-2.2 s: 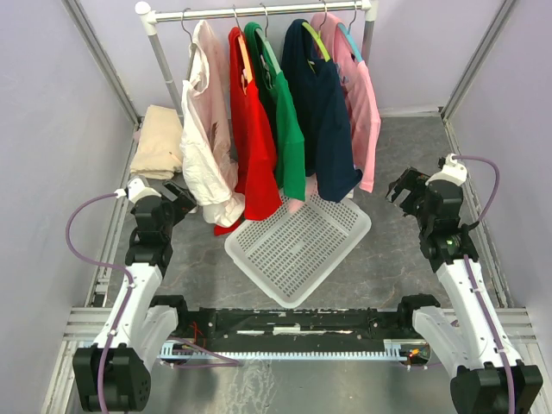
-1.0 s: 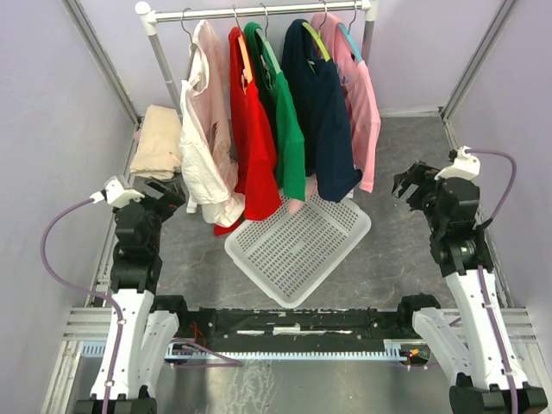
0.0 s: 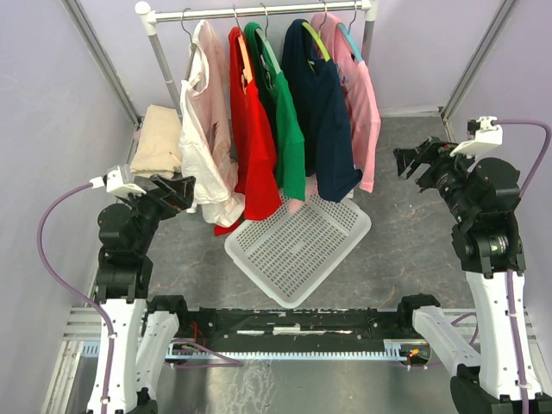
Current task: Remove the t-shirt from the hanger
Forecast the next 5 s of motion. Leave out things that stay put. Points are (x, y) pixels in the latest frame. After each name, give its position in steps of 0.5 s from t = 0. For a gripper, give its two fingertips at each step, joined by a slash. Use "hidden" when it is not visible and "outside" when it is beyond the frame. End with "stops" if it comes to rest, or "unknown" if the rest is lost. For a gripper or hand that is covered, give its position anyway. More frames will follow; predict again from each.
robot's left gripper: (169, 186)/(192, 177) (166, 170)/(190, 164) (160, 125)/(185, 117) (183, 89)/(212, 85) (237, 95)/(271, 99) (245, 106)/(279, 112) stops
robot's right gripper: (397, 149)/(424, 152) (388, 128)/(414, 133) (388, 104)/(416, 108) (379, 96)/(409, 97) (371, 88)/(401, 87) (360, 84)/(387, 81) (357, 77)/(379, 73) (353, 77)/(375, 72) (353, 77)/(372, 73) (353, 79)/(362, 77) (358, 77)/(362, 76)

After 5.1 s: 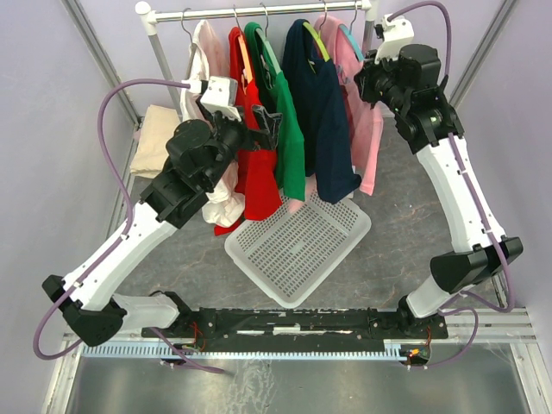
pink t-shirt: (349, 111) (355, 111) (365, 115) (372, 127) (375, 126) (378, 124) (386, 118) (383, 119) (376, 123) (372, 126) (372, 127)
light blue hanger: (348, 49) (357, 51) (371, 58) (382, 75) (386, 72) (393, 69) (407, 67) (398, 70) (383, 77) (376, 81) (378, 82)
navy t-shirt: (322, 112) (323, 114) (325, 119) (322, 122) (318, 122) (314, 122) (316, 121) (314, 122) stops
robot's left gripper: (245, 108)/(280, 114) (249, 109)/(283, 115) (268, 87)/(302, 96) (306, 64)/(338, 78) (322, 69)/(353, 83) (315, 76)/(347, 90) (313, 78)/(344, 92) (314, 74)/(345, 89) (332, 69)/(363, 84) (333, 64)/(364, 76) (354, 61)/(371, 69)
robot's right gripper: (359, 76)/(362, 75) (367, 71)/(370, 70) (384, 92)/(388, 92) (395, 111)/(399, 111) (395, 110)/(398, 109) (411, 102)/(415, 101) (432, 105)/(436, 104) (421, 106)/(425, 104) (401, 114)/(404, 113) (395, 117)/(399, 116) (396, 119)/(400, 118)

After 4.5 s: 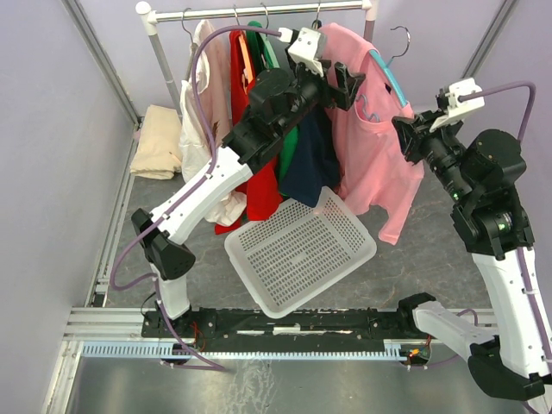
pink t-shirt: (372, 126) (372, 127) (373, 133) (374, 140) (376, 142) (377, 144) (378, 145) stops
light blue hanger: (376, 81) (379, 82) (378, 89) (379, 97) (382, 98) (385, 100) (385, 101) (391, 98) (399, 97) stops
robot's left gripper: (333, 63)/(364, 75) (355, 62)/(370, 69) (364, 70)/(364, 70) (372, 82)/(372, 82) (379, 90)/(379, 90) (385, 99)/(385, 99) (378, 95)/(394, 111) (359, 86)/(386, 110) (351, 106)/(377, 128) (349, 100)/(376, 122) (349, 99)/(376, 121)
robot's right gripper: (395, 117)/(399, 116) (396, 119)/(400, 118) (396, 122)/(399, 121) (393, 129)/(396, 128) (398, 128)/(401, 127) (399, 130)/(402, 130) (399, 131)/(403, 130) (407, 130)/(410, 129) (413, 131)/(417, 131) stops

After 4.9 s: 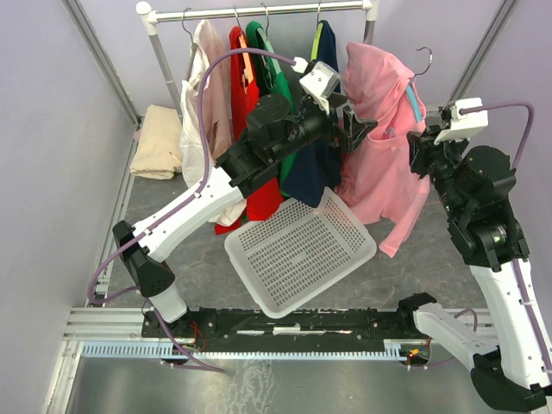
pink t-shirt: (382, 143) (379, 146) (377, 149) (375, 153) (374, 159) (372, 160) (367, 153) (357, 144) (346, 136) (341, 132) (342, 133)
light blue hanger: (398, 99) (390, 102) (386, 105) (381, 108) (373, 114) (368, 115) (360, 107) (346, 96) (331, 89) (324, 84) (320, 82)
navy t-shirt: (313, 122) (313, 122) (313, 122) (313, 122) (313, 123) (312, 124) (308, 125) (298, 126) (285, 127) (279, 128) (275, 128)
green t-shirt: (278, 110) (278, 110) (278, 110) (278, 110) (278, 110) (278, 110) (276, 111) (269, 112) (260, 113) (255, 114) (251, 114)
red t-shirt: (253, 134) (253, 134) (253, 134) (253, 134) (253, 134) (253, 134) (253, 134) (249, 134) (243, 136) (239, 136) (237, 136)
robot's left gripper: (349, 99)/(376, 121) (350, 92)/(377, 116) (358, 81)/(385, 108) (375, 80)/(400, 107) (375, 74)/(400, 100) (385, 85)/(388, 88) (376, 80)/(376, 80) (354, 61)/(354, 61) (329, 50)/(329, 50) (320, 45)/(320, 45) (312, 42)/(312, 42)
robot's right gripper: (412, 132)/(416, 132) (407, 134)/(410, 133) (401, 135)/(405, 135) (396, 137)/(399, 136) (389, 141)/(392, 140) (385, 143)/(388, 142) (381, 138)/(396, 132) (390, 142)/(412, 135) (391, 149)/(412, 143) (385, 150)/(398, 147) (401, 148)/(401, 148)

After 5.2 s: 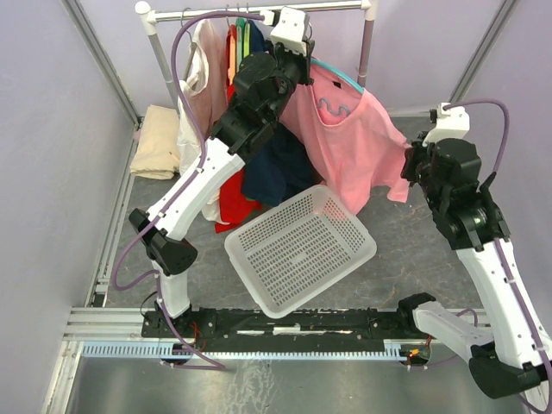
pink t-shirt: (344, 135) (342, 135) (338, 135) (333, 134) (332, 134) (339, 136) (318, 140) stops
light blue hanger: (317, 82) (311, 82) (308, 81) (308, 81) (308, 81) (310, 81) (310, 81) (322, 95) (336, 111) (346, 120) (347, 119)
robot's left gripper: (310, 41)/(310, 41) (299, 37)/(299, 37) (294, 37)/(294, 37) (294, 37)/(294, 37) (295, 38)/(295, 38) (295, 38)/(295, 38) (298, 38)/(298, 38) (323, 52)/(323, 52) (343, 69)/(343, 69) (351, 76)/(351, 76) (353, 76)/(353, 76)
robot's right gripper: (409, 151)/(409, 151) (417, 155)/(417, 155) (408, 149)/(422, 151) (381, 148)/(397, 144) (377, 140)/(378, 140) (406, 142)/(406, 142) (403, 145)/(416, 148) (404, 135)/(423, 136) (392, 124)/(413, 119) (363, 132)/(380, 125) (368, 132)/(373, 130)

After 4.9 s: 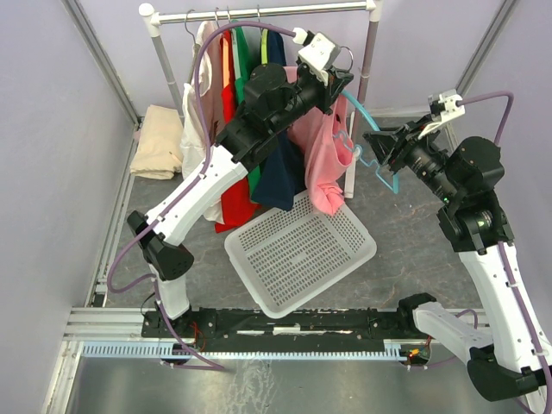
light blue hanger: (348, 119) (347, 121) (348, 122) (353, 122) (356, 122) (357, 122) (359, 122) (359, 122) (366, 122) (376, 120) (385, 117)
robot's left gripper: (353, 76)/(353, 76) (343, 70)/(363, 86) (323, 73)/(352, 92) (318, 86)/(345, 106) (332, 101)/(351, 116) (340, 106)/(340, 107) (335, 104)/(344, 112) (337, 105)/(337, 105) (320, 65)/(320, 65) (302, 63)/(302, 63) (304, 79)/(304, 79)
robot's right gripper: (366, 133)/(374, 129) (369, 133)/(370, 132) (373, 133)/(374, 133) (379, 133)/(380, 132) (380, 133)/(382, 133) (381, 133)/(383, 132) (384, 133)/(386, 133) (384, 133)/(386, 133) (390, 136)/(392, 136) (400, 143)/(402, 142) (414, 135)/(416, 134)

